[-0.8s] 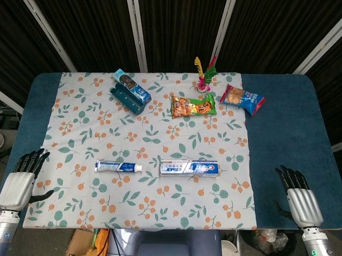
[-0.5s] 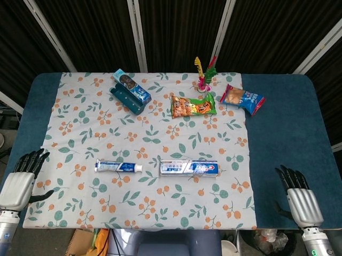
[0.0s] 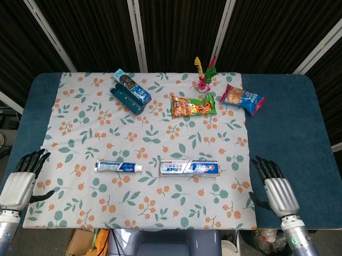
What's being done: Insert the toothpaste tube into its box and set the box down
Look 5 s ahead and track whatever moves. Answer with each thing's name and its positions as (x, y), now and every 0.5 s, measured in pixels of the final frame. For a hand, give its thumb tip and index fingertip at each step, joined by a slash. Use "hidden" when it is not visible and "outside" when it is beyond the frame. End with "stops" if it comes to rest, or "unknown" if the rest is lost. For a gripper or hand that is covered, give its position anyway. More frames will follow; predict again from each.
blue and white toothpaste tube: (118, 167) (118, 167) (118, 167) (118, 167) (118, 167) (118, 167) (118, 167) (118, 167) (118, 163) (121, 149) (131, 127)
blue and white toothpaste box: (189, 169) (189, 169) (189, 169) (189, 169) (192, 171) (202, 168) (213, 162) (222, 160) (229, 159) (230, 158) (222, 159)
left robot hand: (54, 191)/(50, 153) (55, 192)/(52, 154) (55, 192)/(52, 154) (56, 193)/(53, 155) (56, 193)/(54, 155) (66, 188)/(67, 155) (91, 179)/(96, 154) (111, 174)/(117, 156) (112, 169)/(117, 155) (113, 155)/(120, 142) (122, 131)/(134, 119)
right robot hand: (250, 193)/(252, 159) (201, 187)/(195, 156) (183, 186)/(175, 157) (182, 183)/(176, 156) (184, 179)/(180, 159) (192, 173)/(190, 156) (201, 167)/(201, 149) (210, 163)/(210, 145) (216, 162)/(216, 144) (217, 161)/(217, 143) (209, 163)/(209, 144)

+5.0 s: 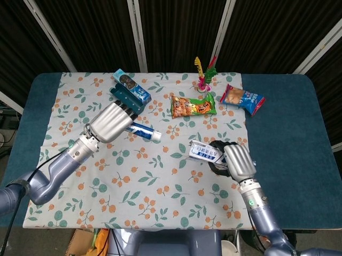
blue and white toothpaste tube: (131, 127) (150, 130) (167, 132) (186, 131) (207, 134) (222, 155) hidden hidden hidden hidden hidden
blue and white toothpaste box: (222, 159) (219, 157) (219, 155) (222, 152) (223, 153) (223, 158) (243, 145) (261, 140) (260, 147) (244, 171) (228, 187)
left robot hand: (122, 131)/(134, 119) (141, 134)/(153, 123) (159, 136)/(171, 126) (179, 135)/(193, 125) (199, 132)/(213, 124) (210, 126)/(229, 110) (150, 116)/(170, 95) (93, 161)/(102, 140) (70, 184)/(75, 161) stops
right robot hand: (209, 163)/(209, 144) (206, 161)/(208, 143) (207, 159)/(209, 140) (210, 154)/(216, 134) (215, 152)/(225, 133) (217, 156)/(229, 138) (239, 143)/(256, 127) (257, 139)/(277, 127) (256, 145)/(274, 132) (237, 168)/(247, 153) (220, 187)/(223, 171)

